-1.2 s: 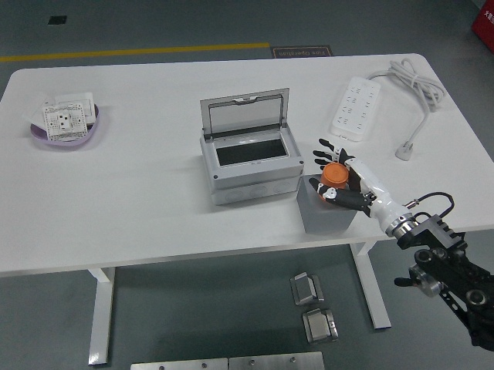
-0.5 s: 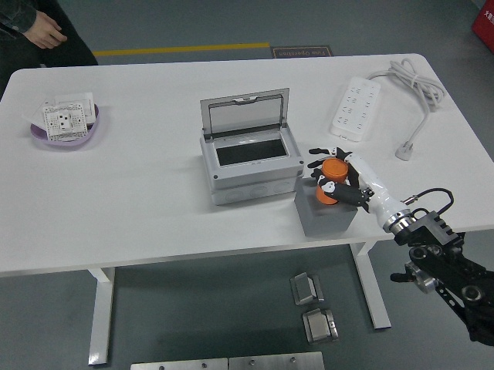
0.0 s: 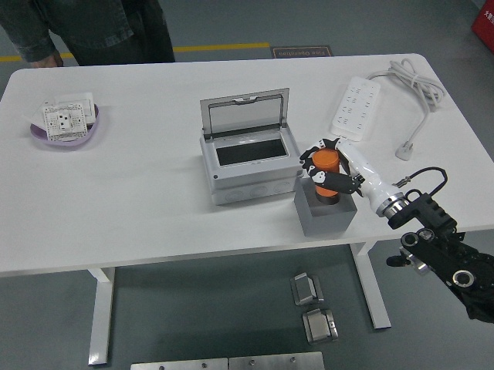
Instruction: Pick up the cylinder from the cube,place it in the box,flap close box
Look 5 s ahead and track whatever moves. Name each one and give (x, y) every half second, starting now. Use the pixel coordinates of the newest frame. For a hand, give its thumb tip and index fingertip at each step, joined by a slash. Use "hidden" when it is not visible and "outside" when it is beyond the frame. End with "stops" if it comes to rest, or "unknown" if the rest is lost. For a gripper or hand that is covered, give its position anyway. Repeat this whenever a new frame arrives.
orange cylinder: (326, 173) (289, 146) (271, 125) (274, 138) (270, 138) (257, 150) (250, 158) (249, 159) (253, 158) (257, 158) (263, 156)
transparent hinged box lid: (245, 113) (245, 113) (245, 113) (245, 114) (245, 114) (245, 114) (245, 114) (245, 114) (246, 115) (246, 117) (247, 125)
white and black robot hand: (310, 170)/(300, 159) (269, 155)/(262, 140) (252, 138)/(243, 124) (254, 149)/(245, 135) (250, 149)/(237, 138) (243, 156)/(228, 124) (232, 142)/(219, 91) (222, 109)/(210, 52) (232, 118)/(224, 67) (247, 130)/(241, 82) (239, 145)/(227, 95)
human hand on the right: outside (230, 57)/(237, 67) (232, 98)/(241, 113) (233, 98)/(243, 123) (232, 95)/(243, 120) (232, 94)/(242, 120) (232, 94)/(242, 122) stops
human hand on the left: (62, 66)/(52, 73) (93, 59)/(86, 68) outside (143, 49)/(139, 52) (142, 53)/(140, 57) (142, 55)/(142, 61) (141, 56)/(141, 63) (140, 56)/(139, 63) (140, 56)/(139, 62) stops

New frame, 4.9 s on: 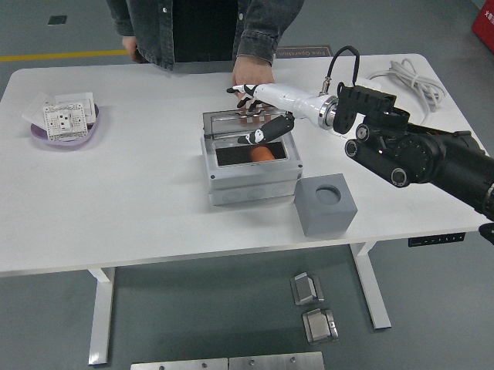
orange cylinder: (262, 156) (268, 155) (272, 154) (273, 155) (269, 155) (262, 156) stops
transparent hinged box lid: (247, 122) (249, 136) (250, 148) stops
white and black robot hand: (239, 140)/(227, 90) (243, 163)/(228, 113) (265, 162)/(254, 111) (329, 138)/(328, 91) (392, 123)/(399, 92) (411, 124)/(414, 100) (423, 118)/(426, 94) (420, 118)/(423, 94) (413, 120)/(417, 94) (402, 122)/(406, 95) (388, 122)/(392, 95)
human hand on the right: (235, 92)/(244, 124) (235, 95)/(241, 123) (205, 89)/(215, 102) (68, 58)/(76, 65) outside outside outside outside outside outside outside
human hand on the left: (140, 55)/(142, 62) (139, 42)/(139, 50) outside outside outside outside outside outside outside outside outside

